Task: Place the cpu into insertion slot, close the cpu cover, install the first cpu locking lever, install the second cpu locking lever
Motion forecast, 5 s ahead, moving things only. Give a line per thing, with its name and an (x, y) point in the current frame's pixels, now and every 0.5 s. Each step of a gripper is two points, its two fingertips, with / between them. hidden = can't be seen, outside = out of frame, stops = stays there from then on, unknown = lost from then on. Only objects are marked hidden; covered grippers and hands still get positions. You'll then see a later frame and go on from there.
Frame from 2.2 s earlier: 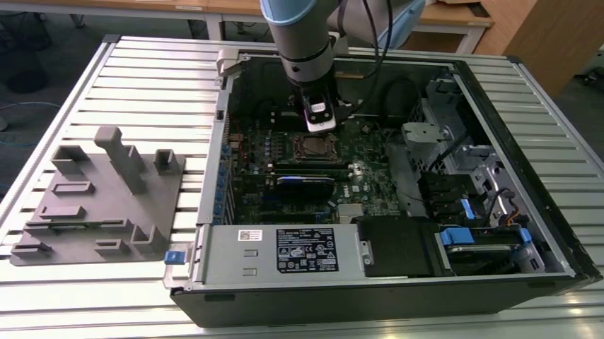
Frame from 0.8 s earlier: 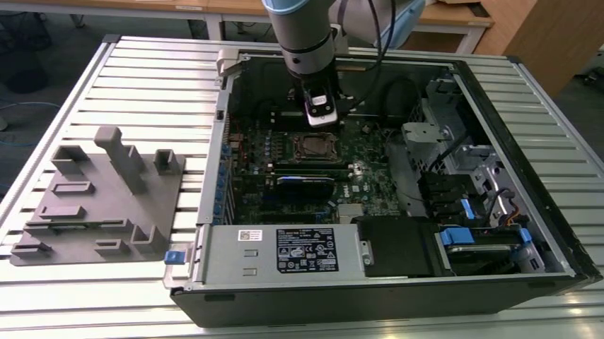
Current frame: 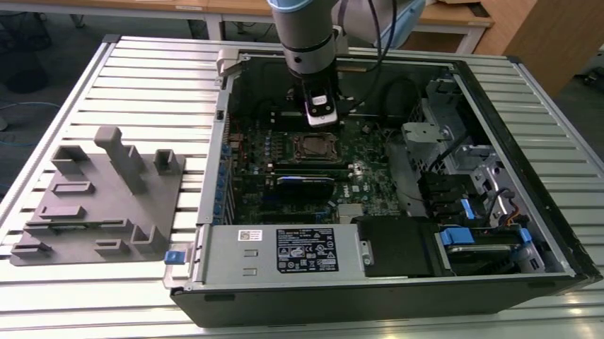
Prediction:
gripper: (325, 134)/(325, 134) (319, 138)/(319, 138) (315, 141)/(314, 141) stops

